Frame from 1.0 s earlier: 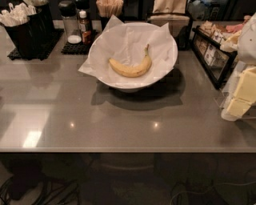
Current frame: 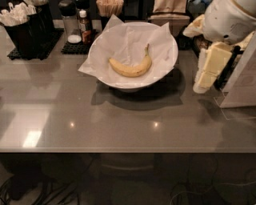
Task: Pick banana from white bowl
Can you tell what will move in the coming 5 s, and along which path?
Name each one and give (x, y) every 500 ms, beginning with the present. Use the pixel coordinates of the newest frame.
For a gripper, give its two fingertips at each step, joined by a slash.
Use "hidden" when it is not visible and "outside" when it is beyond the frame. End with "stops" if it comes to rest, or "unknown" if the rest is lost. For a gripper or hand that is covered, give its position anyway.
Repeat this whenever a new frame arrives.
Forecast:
yellow banana: (132, 68) (132, 68) (132, 68) (132, 68) (132, 68) (132, 68) (132, 68) (132, 68) (131, 69) (132, 67) (135, 61)
robot gripper: (199, 90)/(184, 34) (166, 75)/(149, 27) (160, 69)/(145, 20) (149, 70)/(134, 27) (142, 68)/(131, 34) (135, 65)/(129, 45) (131, 76)/(124, 54) (129, 78)/(123, 60) (126, 77)/(123, 65) (128, 75)/(125, 64) (132, 69)/(129, 58)

